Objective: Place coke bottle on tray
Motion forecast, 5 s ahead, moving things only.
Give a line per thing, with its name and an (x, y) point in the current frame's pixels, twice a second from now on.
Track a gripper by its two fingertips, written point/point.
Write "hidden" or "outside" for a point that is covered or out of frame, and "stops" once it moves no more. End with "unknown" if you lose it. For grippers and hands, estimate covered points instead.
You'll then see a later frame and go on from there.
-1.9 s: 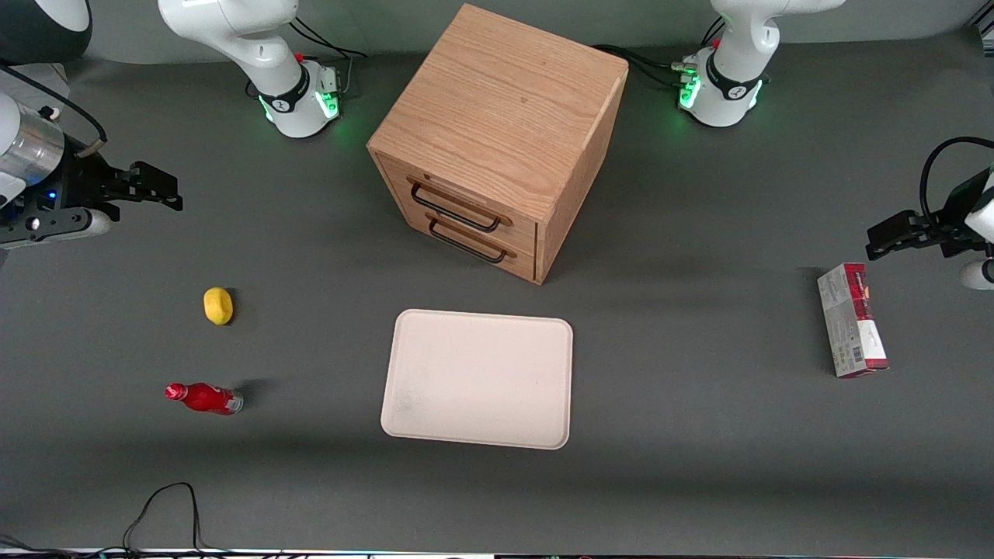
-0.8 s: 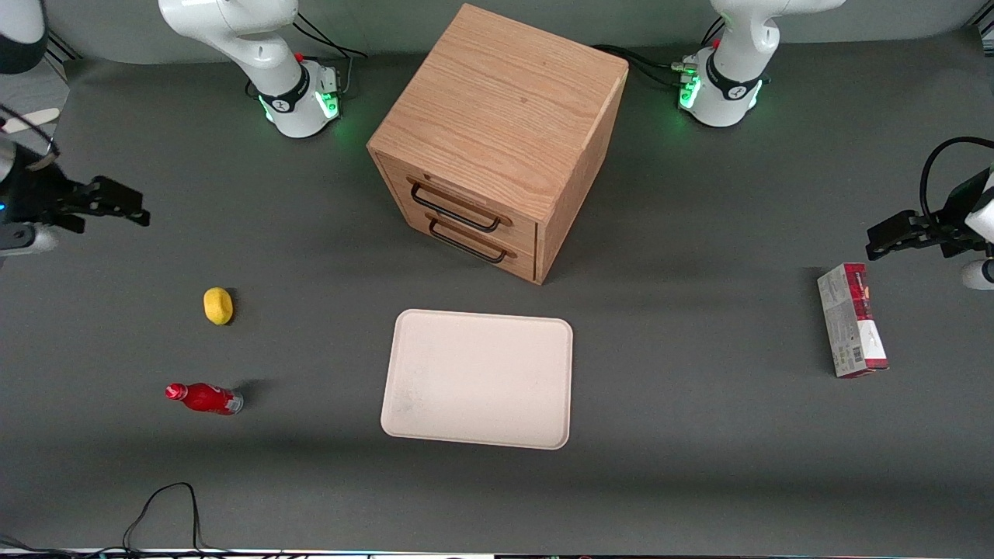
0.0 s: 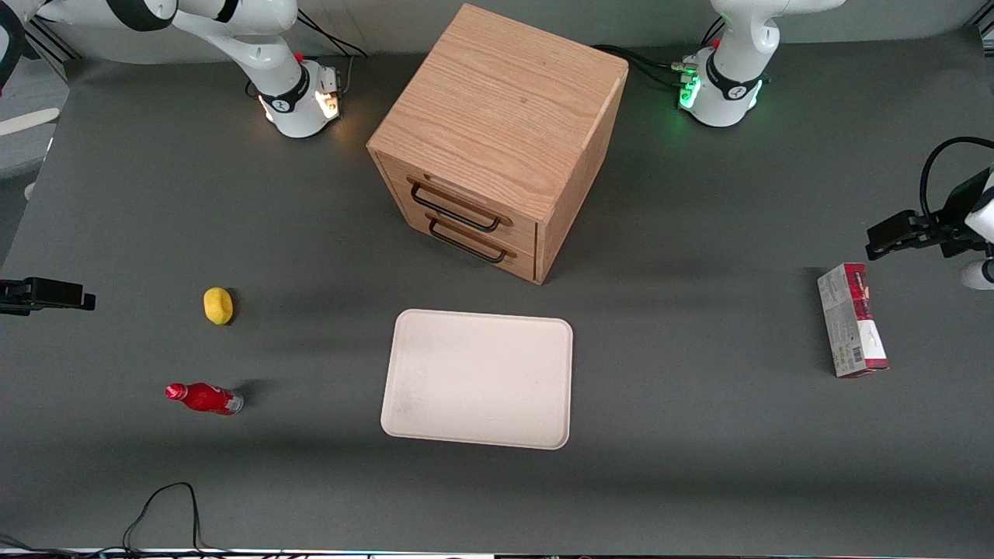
gripper: (34, 308)/(93, 304) (35, 308)/(94, 303) (35, 308)/(94, 303) (35, 308)/(94, 303) (50, 322)/(106, 317) (106, 359)/(156, 355) (135, 377)/(182, 374) (161, 391)/(208, 389) (156, 391)/(202, 388) (159, 392)/(205, 389) (168, 392)/(197, 390)

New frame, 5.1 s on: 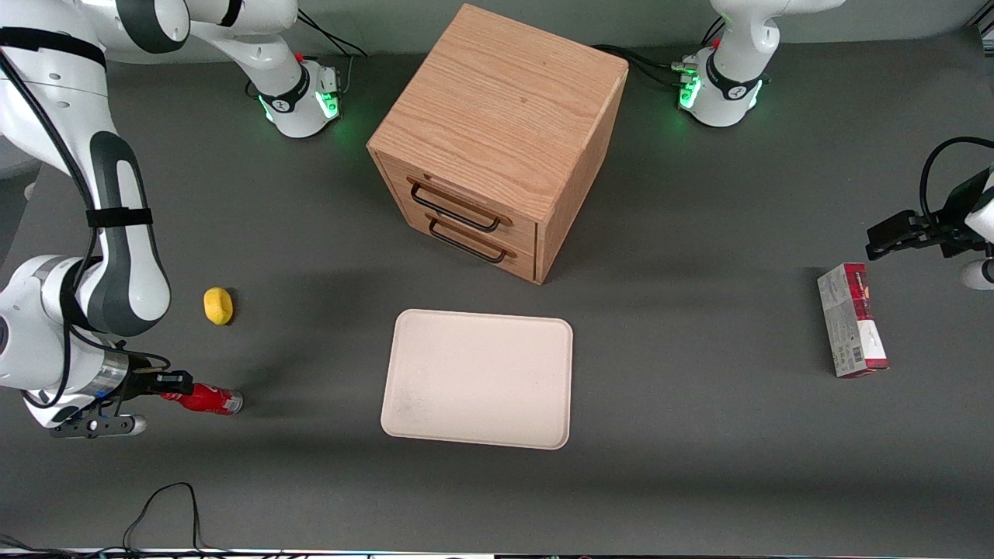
red coke bottle: (205, 399) (200, 398) (182, 380) (143, 336) (169, 327) (269, 353) (339, 381) (398, 405) stops
gripper: (170, 391)/(192, 390) (172, 391)/(188, 391) (151, 378)/(167, 377) (91, 321)/(110, 321) (117, 312)/(136, 313) (259, 345)/(277, 348) (357, 385)/(373, 389) (379, 390)/(395, 394) (374, 391)/(395, 396) (361, 387)/(407, 399) (327, 375)/(376, 388)

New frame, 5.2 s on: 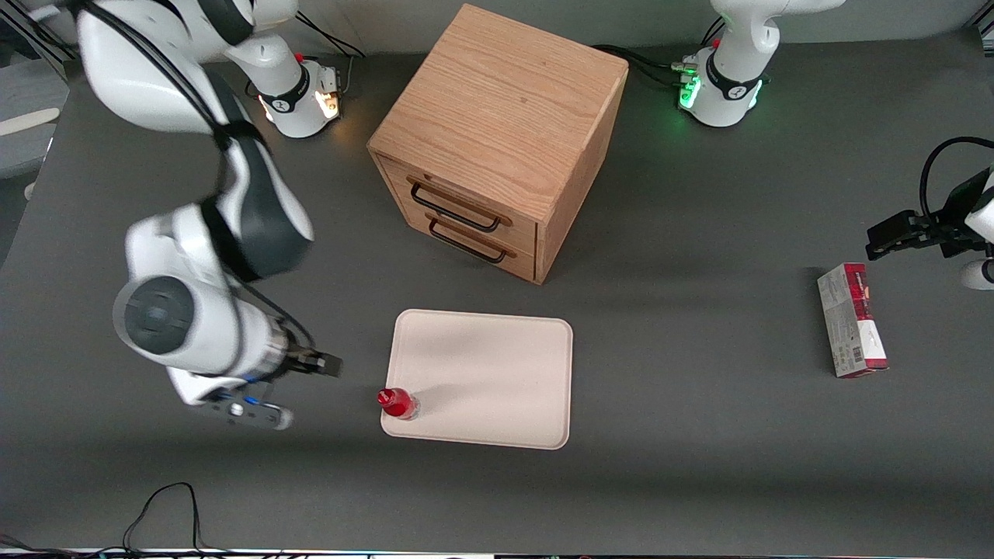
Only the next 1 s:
gripper: (271, 355)/(323, 364) (172, 266)/(228, 266) (132, 213)/(189, 206)

